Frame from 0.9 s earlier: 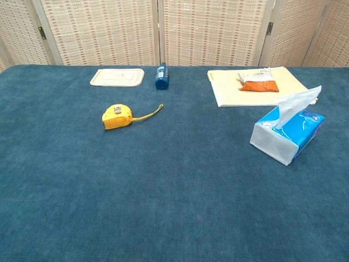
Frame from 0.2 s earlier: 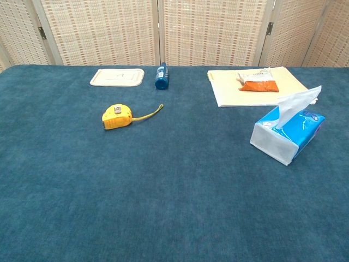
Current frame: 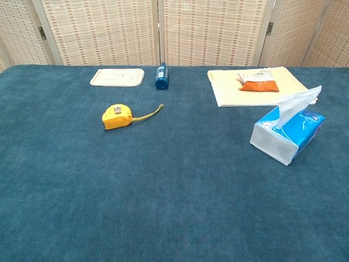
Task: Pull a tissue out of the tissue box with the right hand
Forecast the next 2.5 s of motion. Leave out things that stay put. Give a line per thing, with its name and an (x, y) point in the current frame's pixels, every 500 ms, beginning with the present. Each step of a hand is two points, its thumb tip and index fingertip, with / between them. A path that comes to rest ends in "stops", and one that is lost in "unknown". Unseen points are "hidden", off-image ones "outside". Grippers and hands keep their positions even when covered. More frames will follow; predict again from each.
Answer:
white tissue: (294, 104) (294, 104) (294, 104) (294, 104) (300, 55) (323, 114)
right robot hand: outside (326, 103)/(316, 76) (308, 105)/(305, 91) (306, 99)/(305, 94) (330, 33)/(324, 28) outside

